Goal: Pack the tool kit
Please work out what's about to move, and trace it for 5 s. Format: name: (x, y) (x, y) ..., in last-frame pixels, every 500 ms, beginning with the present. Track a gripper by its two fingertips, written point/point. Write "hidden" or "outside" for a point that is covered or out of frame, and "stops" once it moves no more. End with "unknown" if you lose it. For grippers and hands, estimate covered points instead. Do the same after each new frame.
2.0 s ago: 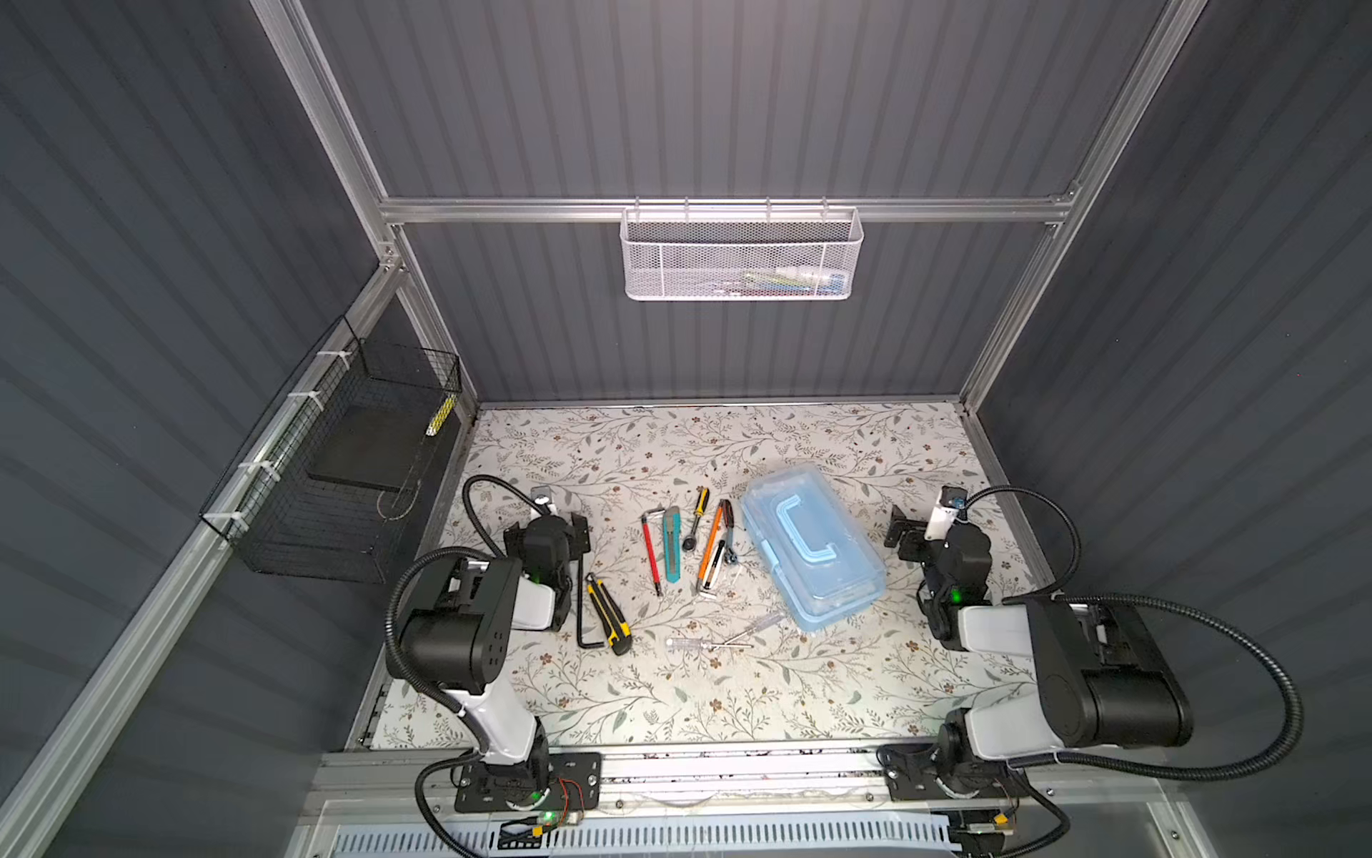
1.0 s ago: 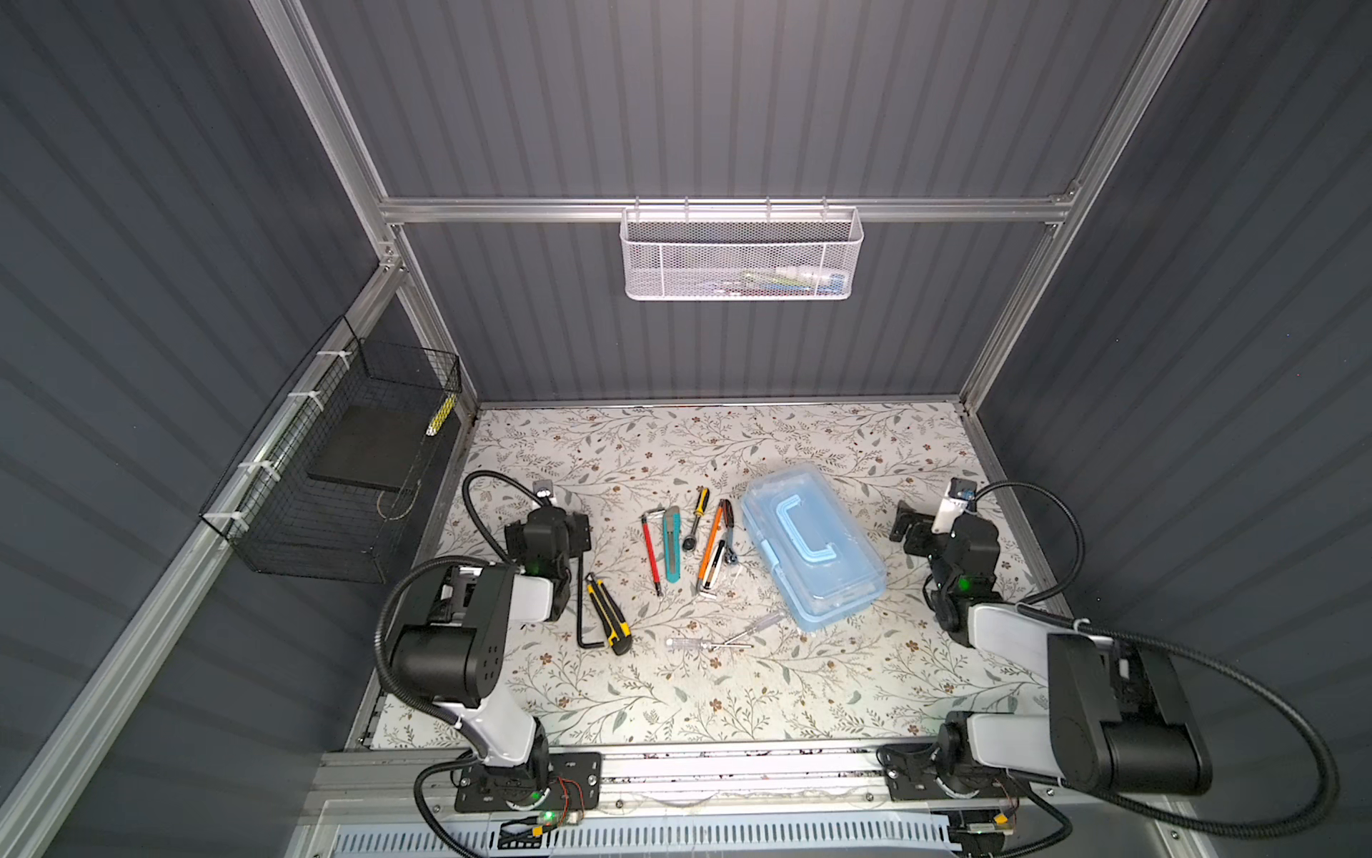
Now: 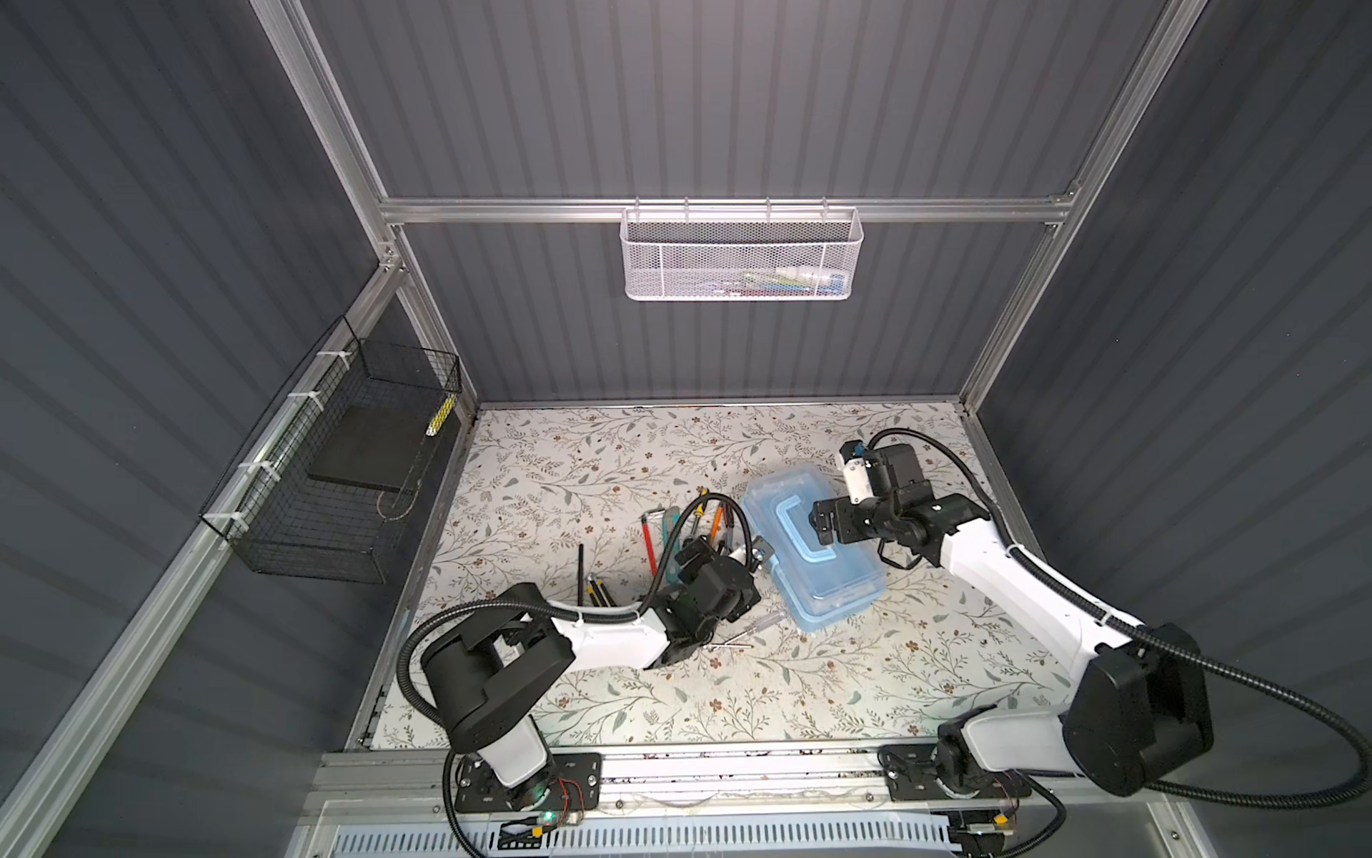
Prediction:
blue toolbox with clear lid: (810, 547) (814, 546) (839, 540) (846, 537) (847, 535) (848, 533) (849, 527) stops
robot's left gripper: (709, 538)/(746, 577) (739, 535)/(771, 576) (758, 517)/(789, 558) (759, 518)/(786, 560) (767, 518)/(793, 561) (772, 511)/(799, 552) (768, 505)/(799, 542) (765, 502)/(798, 533) (760, 495)/(794, 523) (753, 500)/(786, 528) (743, 495)/(778, 521)
robot's right gripper: (811, 515)/(859, 505) (814, 521)/(860, 510) (846, 513)/(891, 515) (847, 512)/(891, 516) (846, 511)/(888, 517) (848, 511)/(889, 517) (848, 507)/(888, 512) stops

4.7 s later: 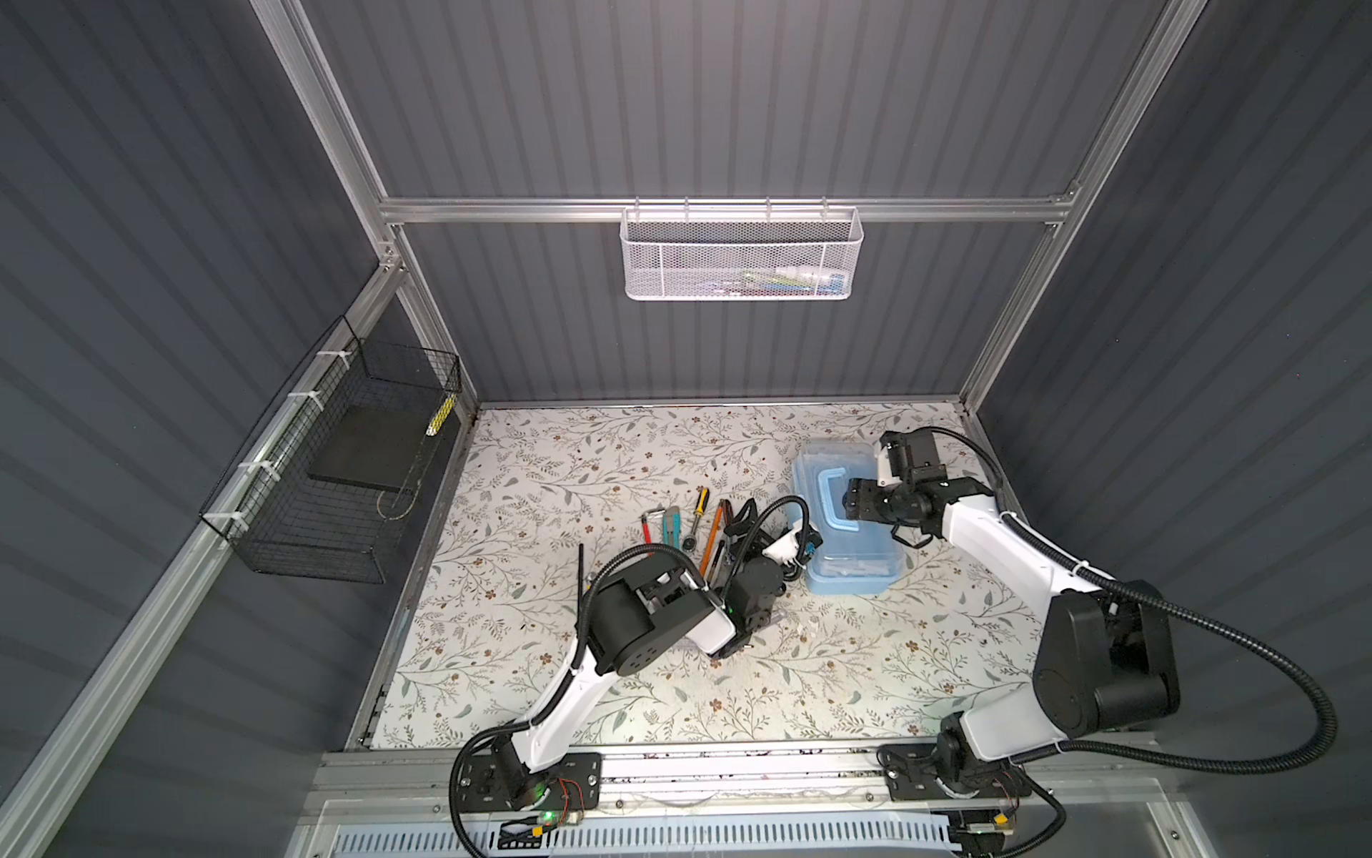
robot's left gripper: (752, 501)/(785, 528) (741, 495)/(775, 521) (742, 487)/(778, 513) (743, 475)/(786, 505) (741, 471)/(786, 499) (734, 477)/(778, 503) (732, 485)/(774, 512) (731, 486)/(774, 513) (736, 480)/(783, 508) (772, 481)/(820, 512) (801, 480)/(847, 508)
robot's right gripper: (846, 499)/(884, 502) (846, 498)/(883, 502) (848, 497)/(884, 502) (838, 505)/(865, 512) (839, 508)/(865, 518) (848, 507)/(874, 520) (856, 504)/(879, 520) (871, 504)/(885, 521) (878, 502)/(886, 520) stops

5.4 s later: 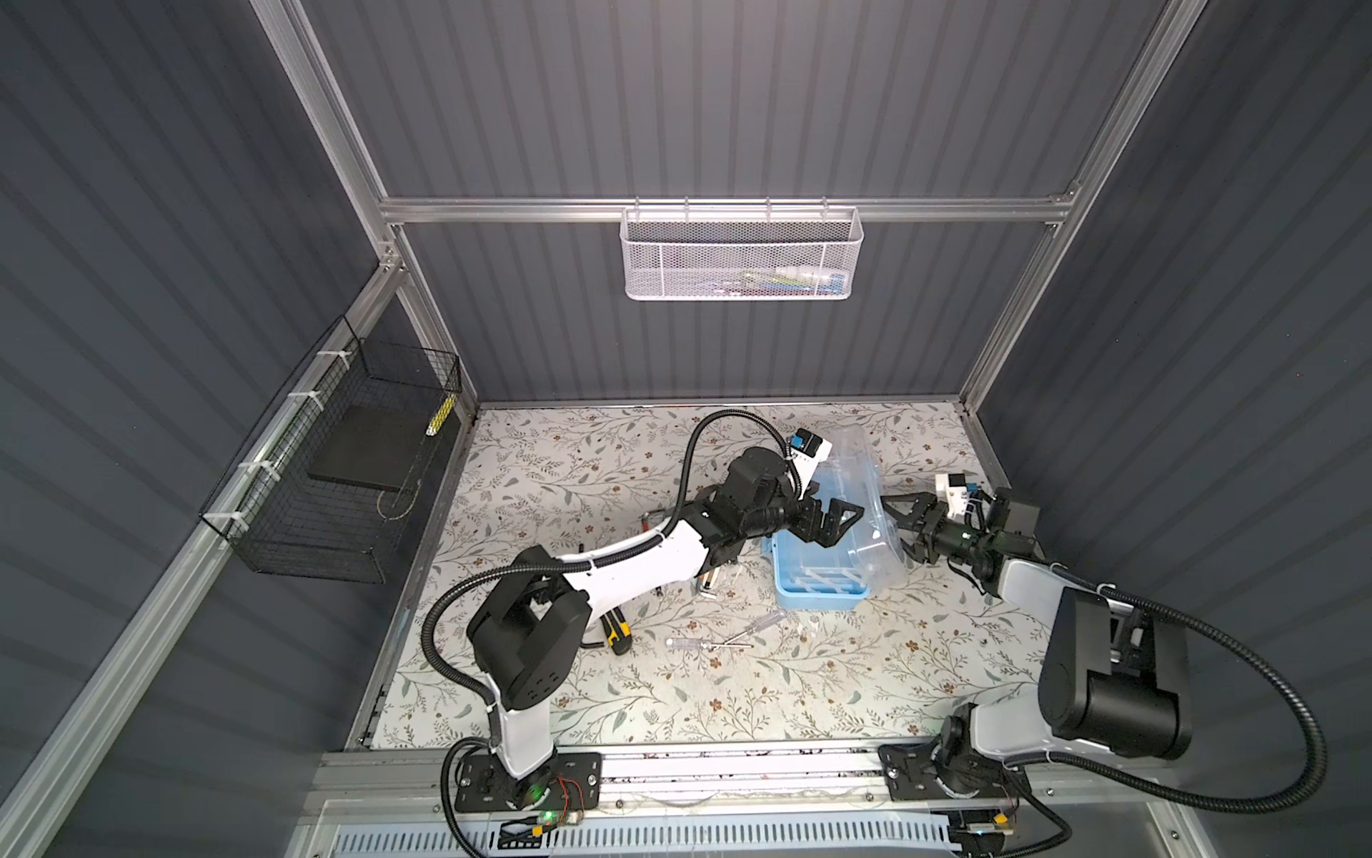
blue toolbox with clear lid: (836, 523) (838, 521) (836, 522) (839, 527) (849, 535) (853, 536) (853, 536) (853, 536) (864, 536) (878, 536) (875, 536)
robot's left gripper: (818, 487)/(860, 511) (845, 496)/(876, 508) (851, 496)/(868, 501) (868, 472)/(883, 476) (866, 475)/(886, 480) (803, 461)/(834, 467) (748, 519)/(785, 524) (748, 532)/(784, 534) (767, 548)/(802, 549) (778, 542)/(822, 544) (744, 511)/(792, 512)
robot's right gripper: (882, 503)/(888, 521) (883, 501)/(889, 520) (886, 494)/(895, 515) (885, 499)/(901, 525) (931, 482)/(962, 510) (946, 492)/(982, 522) (939, 495)/(974, 522) (932, 493)/(965, 519) (937, 487)/(971, 512) (912, 485)/(953, 498) (851, 507)/(889, 488)

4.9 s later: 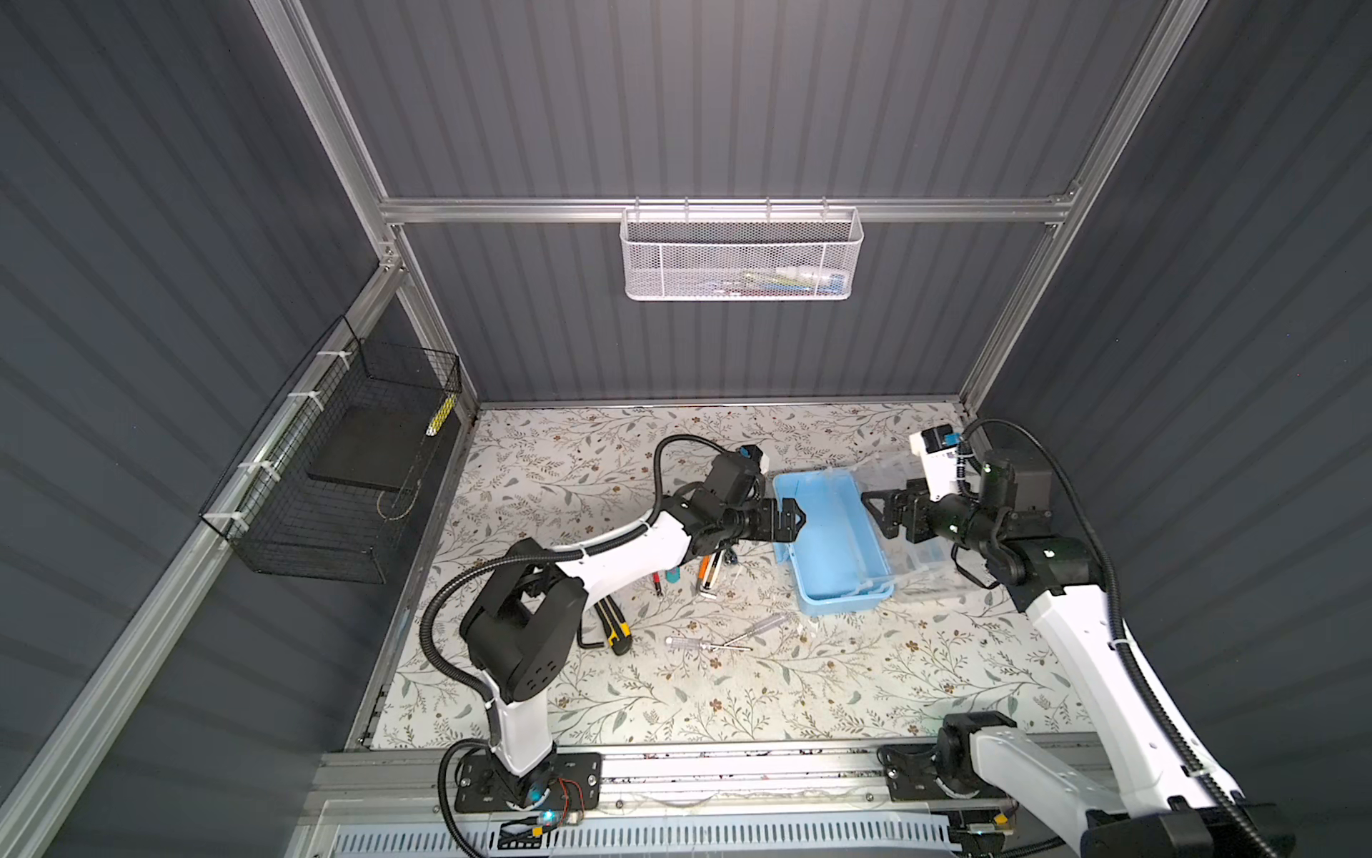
clear-handled screwdriver: (752, 631) (752, 631) (752, 631) (752, 631) (752, 631) hidden hidden (738, 590) (777, 525) (889, 491) (938, 492)
robot's left gripper: (754, 516)/(801, 518) (685, 510)/(733, 505) (632, 505)/(680, 494) (624, 514)/(673, 505) (620, 524)/(670, 515) (618, 528)/(667, 520) (616, 537)/(666, 529) (627, 542)/(678, 543) (631, 548)/(683, 553) (656, 543)/(705, 564) (673, 548)/(716, 582)
robot's right gripper: (864, 497)/(905, 482) (802, 554)/(823, 527) (764, 612)/(771, 586) (757, 633)/(760, 610) (759, 630)/(761, 612) (759, 625)/(760, 613) (759, 621)/(760, 613) (752, 600)/(754, 593) (790, 544)/(795, 538) (895, 517)/(903, 515) (942, 510)/(950, 509)

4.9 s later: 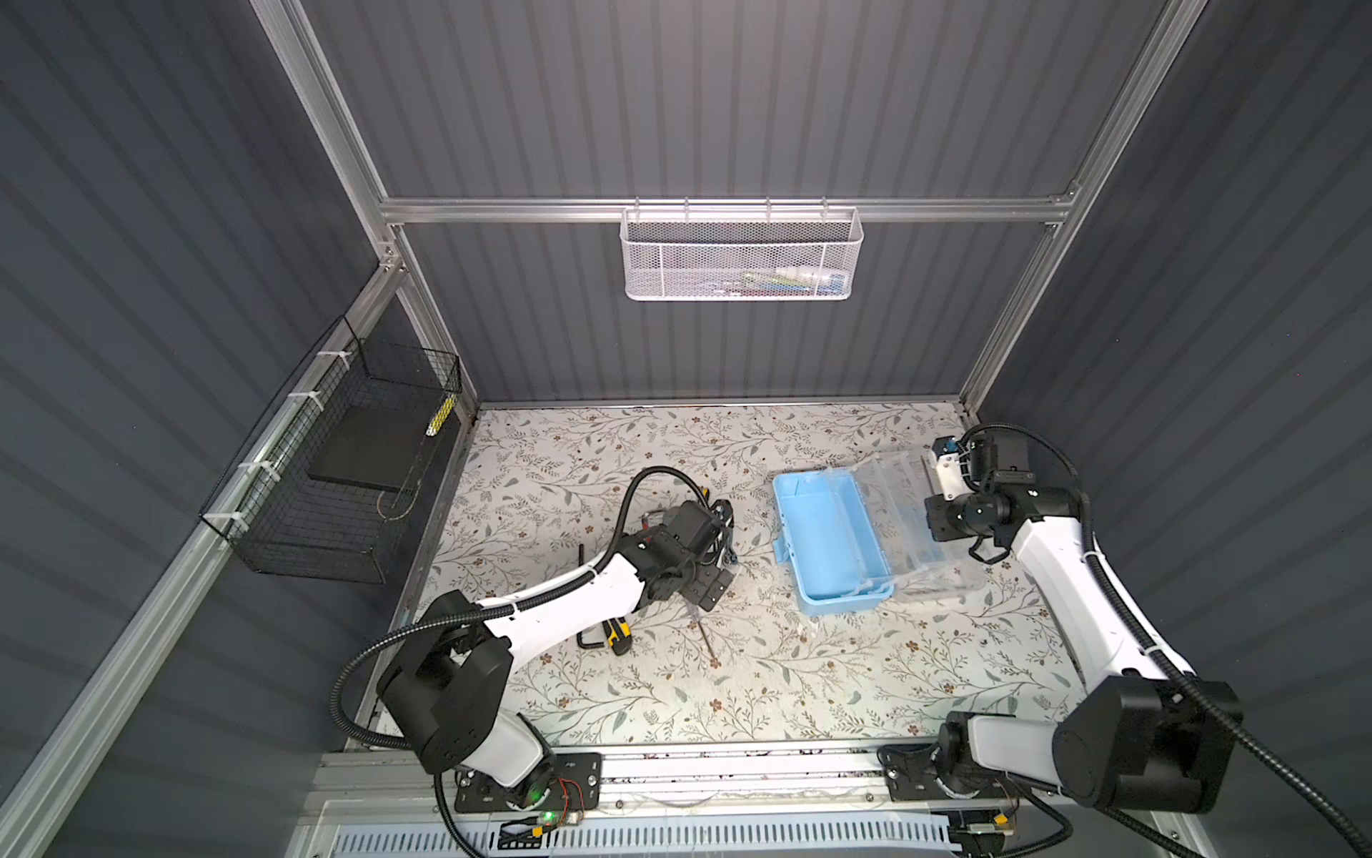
clear-handled screwdriver: (701, 626) (701, 626) (701, 626) (701, 626) (701, 626) (701, 626) (701, 626) (700, 622) (699, 611) (793, 528) (890, 524)
robot's left gripper: (673, 547)/(716, 580) (676, 549)/(717, 586) (675, 547)/(718, 582) (672, 545)/(717, 576) (638, 533)/(688, 550) (601, 527)/(654, 532) (576, 537)/(630, 534) (570, 542)/(625, 538) (569, 544)/(624, 540) (573, 550)/(627, 545) (592, 545)/(645, 544)
robot's right gripper: (936, 511)/(944, 510) (944, 519)/(952, 517) (934, 514)/(968, 511) (903, 497)/(947, 493) (811, 523)/(850, 521) (711, 599)/(740, 585) (679, 617)/(697, 607) (683, 620)/(694, 613) (688, 609)/(694, 605) (781, 512)/(787, 510) (902, 500)/(909, 500)

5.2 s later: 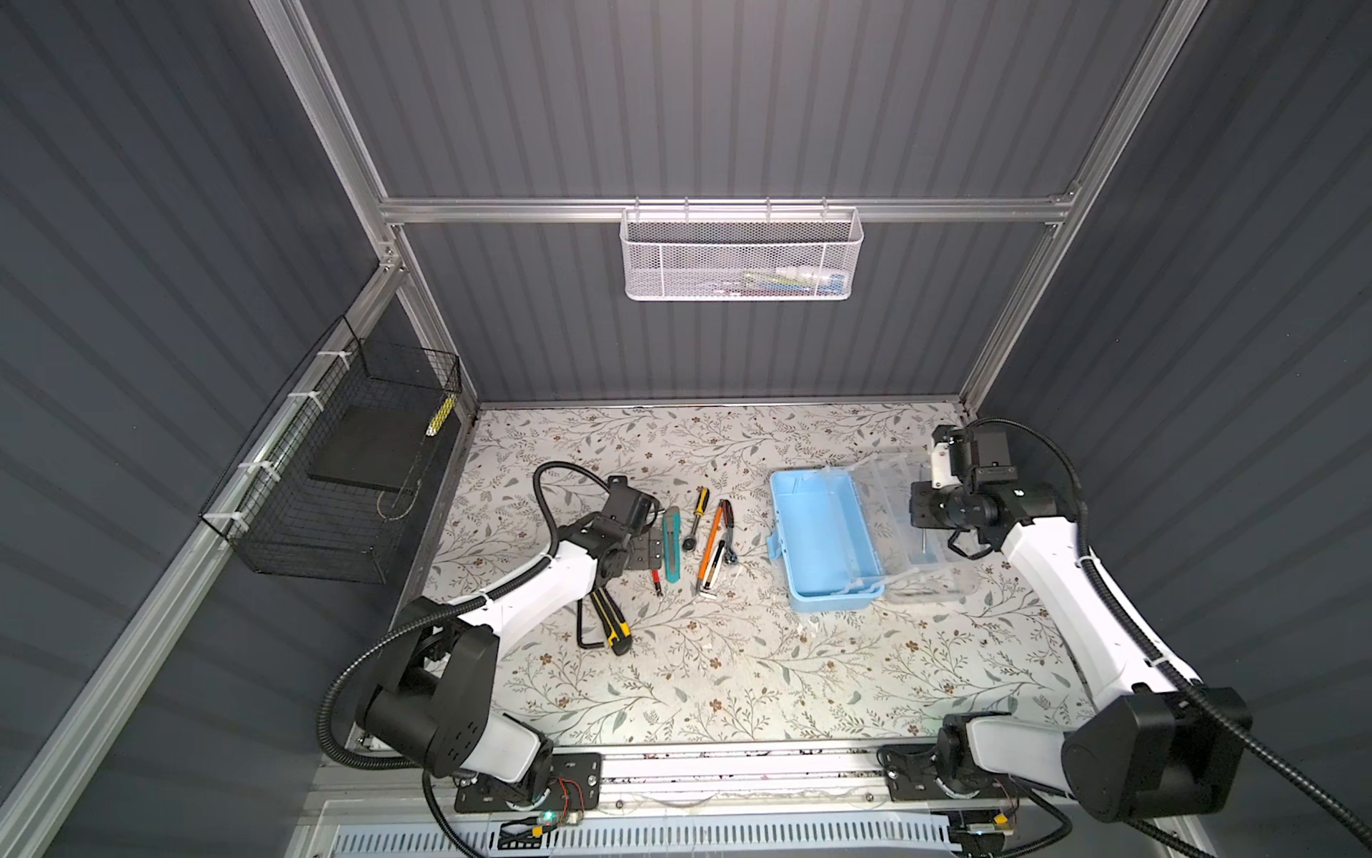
robot's left gripper: (594, 545)/(648, 545) (597, 547)/(649, 547) (597, 548)/(650, 548) (599, 545)/(652, 545) (600, 544)/(652, 544) (607, 547)/(658, 549) (612, 545)/(663, 547) (643, 526)/(684, 529) (678, 523)/(701, 527) (687, 527)/(702, 530) (693, 532)/(698, 532)
robot's right gripper: (920, 499)/(927, 499) (934, 506)/(941, 506) (937, 493)/(944, 492) (935, 502)/(943, 502) (923, 500)/(954, 500) (916, 488)/(971, 497) (888, 489)/(938, 500) (853, 494)/(900, 502) stops

